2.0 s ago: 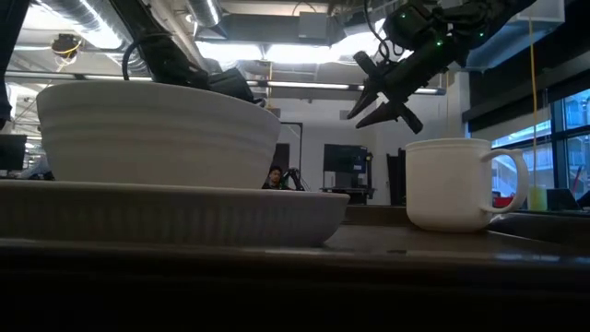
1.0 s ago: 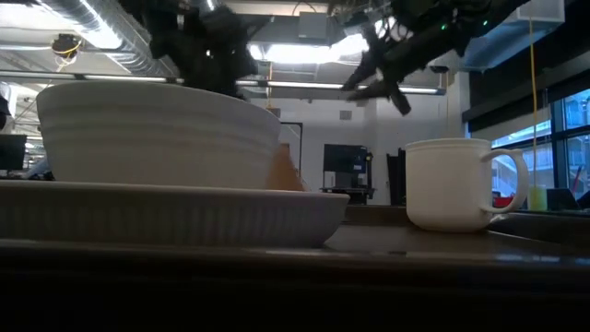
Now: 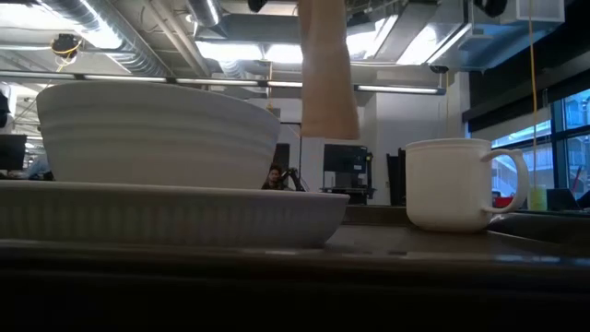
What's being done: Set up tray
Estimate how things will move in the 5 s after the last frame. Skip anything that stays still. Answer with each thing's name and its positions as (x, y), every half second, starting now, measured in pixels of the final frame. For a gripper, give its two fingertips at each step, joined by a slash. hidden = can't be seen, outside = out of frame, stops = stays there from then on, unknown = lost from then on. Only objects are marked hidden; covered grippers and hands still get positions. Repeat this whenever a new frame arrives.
beige cloth napkin: (326, 61) (385, 72) (423, 80) (446, 65) (445, 61) (433, 98) (451, 110) (478, 126) (495, 136) (499, 168) (498, 212)
robot's left gripper: outside outside outside outside outside outside outside (438, 7)/(439, 6) (485, 32)/(490, 26) (472, 48)/outside (470, 39)/outside

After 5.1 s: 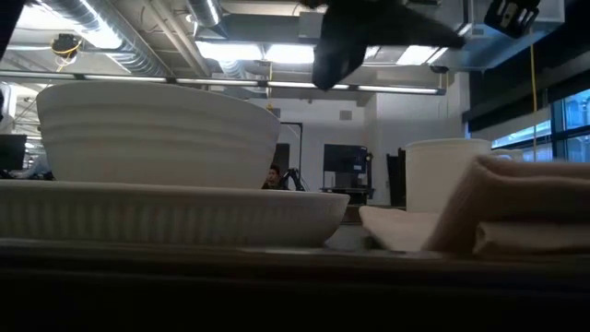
dark brown tray: (295, 272) (295, 272) (295, 272) (295, 272) (295, 272) (295, 272) (295, 272) (295, 272) (295, 268) (295, 260) (295, 255)
white ribbed bowl: (159, 144) (159, 144) (159, 144) (159, 144) (159, 144) (159, 144) (159, 144) (159, 144) (173, 146) (192, 150) (199, 151)
white fluted plate: (161, 214) (161, 214) (161, 214) (161, 214) (161, 214) (161, 214) (161, 214) (161, 214) (169, 211) (183, 207) (190, 206)
white mug: (459, 184) (459, 184) (459, 184) (459, 184) (459, 184) (459, 184) (459, 184) (459, 184) (449, 184) (432, 184) (425, 184)
robot's left gripper: (461, 52)/(484, 10) (442, 85)/(462, 51) (454, 156)/(477, 143) (446, 182)/(458, 182) (458, 202)/(463, 204) (474, 189)/(478, 195) (469, 221)/(475, 232) (449, 230)/(459, 242) (434, 230)/(446, 241) (419, 225)/(432, 236) (414, 226)/(427, 237)
robot's right gripper: outside outside outside/(473, 7) outside/(469, 17) (468, 7)/(467, 26) (467, 9)/(467, 28) (468, 9)/(467, 28) (468, 9)/(467, 28) (468, 9)/(467, 28) (468, 9)/(467, 28) (543, 72)/(552, 86)

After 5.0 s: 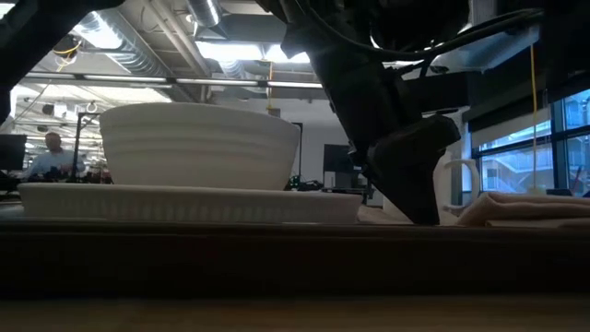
beige cloth napkin: (493, 213) (493, 213) (491, 213) (489, 214) (486, 216) (478, 217) (451, 218) (428, 219) (424, 219) stops
robot's left gripper: (414, 226)/(427, 237) (414, 227)/(427, 238) (414, 228)/(426, 239) (413, 227)/(425, 239) (410, 226)/(423, 237) (410, 224)/(421, 236) (406, 221)/(416, 234) (404, 221)/(417, 233) (394, 225)/(408, 236) (389, 227)/(403, 237) (387, 219)/(400, 227)
robot's right gripper: (543, 72)/(552, 86) (568, 138)/(583, 146) (568, 210)/(583, 221) (578, 229)/outside (583, 249)/outside (588, 252)/outside stops

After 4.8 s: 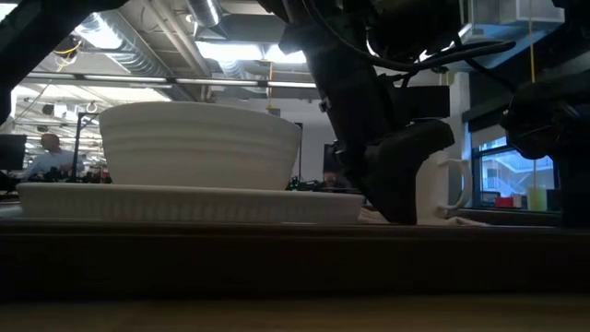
robot's left gripper: (390, 229)/(402, 236) (392, 206)/(409, 213) (395, 44)/(412, 27) outside outside (198, 1)/outside (198, 1)/outside (199, 1)/outside outside outside outside
robot's right gripper: (588, 252)/outside (586, 250)/outside (573, 225)/outside (566, 192)/outside (577, 59)/outside outside outside outside outside outside outside

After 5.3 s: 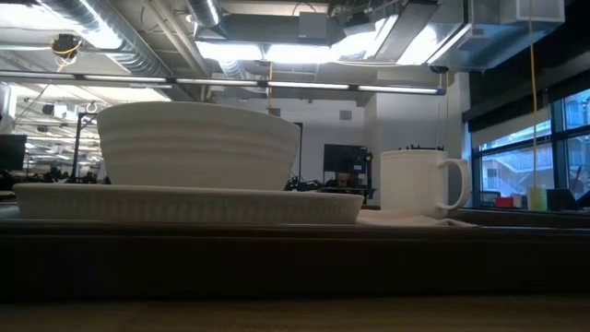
gold spoon: hidden hidden hidden hidden (469, 110) (438, 186) (427, 215) stops
robot's right gripper: outside outside outside (535, 60)/(537, 61) (459, 149)/(460, 149) (451, 222)/(453, 222) (458, 233)/(458, 233) (465, 232)/(468, 232) (452, 231)/(474, 233) (456, 232)/(494, 234) (458, 229)/(493, 230)

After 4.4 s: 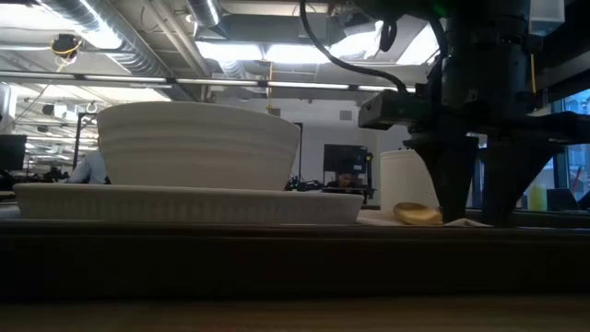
robot's left gripper: outside outside outside outside outside outside (57, 26)/(70, 9) outside outside outside outside
robot's right gripper: (453, 232)/(489, 234) (457, 229)/(493, 230) (463, 230)/(494, 229) (460, 228)/(486, 227) (460, 228)/(485, 226) (425, 70)/(446, 85) outside outside outside outside outside

